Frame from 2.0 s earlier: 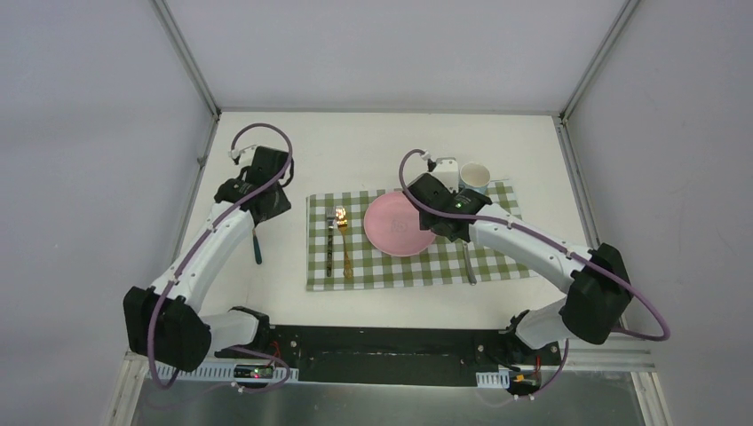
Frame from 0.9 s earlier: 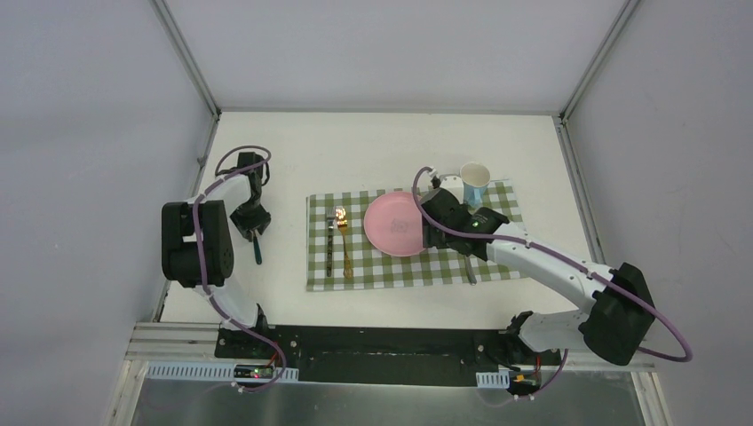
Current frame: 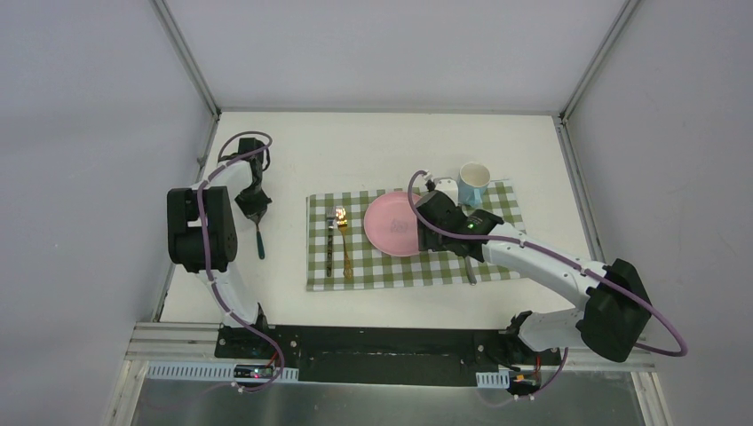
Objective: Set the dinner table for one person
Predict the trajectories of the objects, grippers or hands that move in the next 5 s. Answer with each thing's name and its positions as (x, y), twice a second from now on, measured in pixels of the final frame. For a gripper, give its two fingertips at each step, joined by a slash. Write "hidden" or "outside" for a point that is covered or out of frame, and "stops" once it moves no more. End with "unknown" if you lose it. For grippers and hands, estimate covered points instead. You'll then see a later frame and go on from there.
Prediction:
robot's left gripper: (256, 219)/(256, 219) (257, 190)/(258, 190) (264, 204)/(266, 203) (260, 200)/(262, 199) (254, 201)/(256, 201) (254, 201)/(256, 201) (259, 201)/(261, 200) (262, 200)/(265, 199) (253, 201)/(255, 200) (252, 205)/(255, 204) (247, 205)/(254, 203)
robot's right gripper: (424, 240)/(444, 238) (419, 244)/(439, 241) (416, 246)/(436, 243) (414, 247)/(434, 244) (412, 248)/(432, 244) (411, 248)/(432, 245) (410, 250)/(431, 246) stops

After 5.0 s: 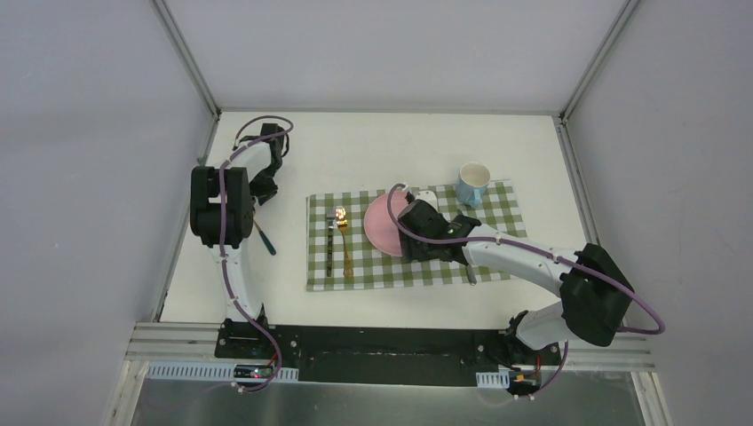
gold spoon with dark green handle: (258, 228) (257, 230) (256, 232) (258, 231) (260, 229) (260, 229) (260, 229) (260, 228) (261, 225) (265, 222) (310, 215)
robot's left gripper: (247, 205)/(255, 203) (237, 212)/(243, 210) (239, 217)/(239, 217) (257, 207)/(257, 207) (263, 210)/(264, 209) (256, 242)/(265, 237) (258, 244)/(266, 239) (253, 240)/(260, 234) (259, 233)/(264, 228) (268, 226)/(268, 226) (282, 201)/(282, 201)

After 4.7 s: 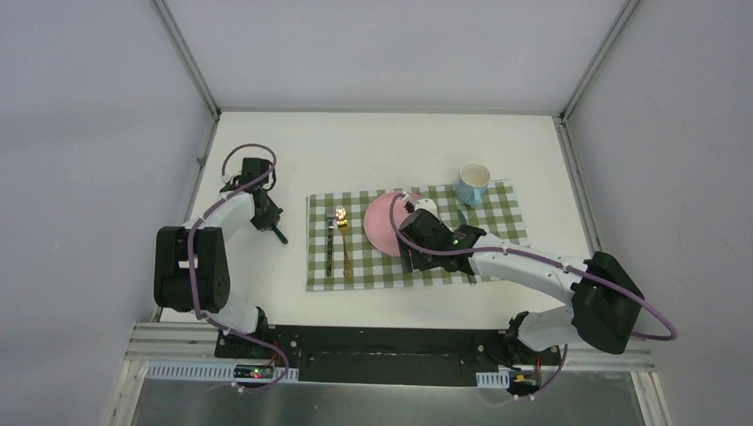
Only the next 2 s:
gold spoon with dark green handle: (267, 220) (338, 211) (417, 214) (463, 226) (488, 232)
robot's left gripper: (272, 223)/(272, 223) (306, 193)/(306, 193) (418, 219)/(418, 219) (477, 240)/(477, 240) (495, 237)/(495, 237)
robot's right gripper: (405, 263)/(427, 257) (409, 260)/(433, 254) (460, 196)/(491, 201) (485, 197)/(516, 203) (499, 202)/(531, 209)

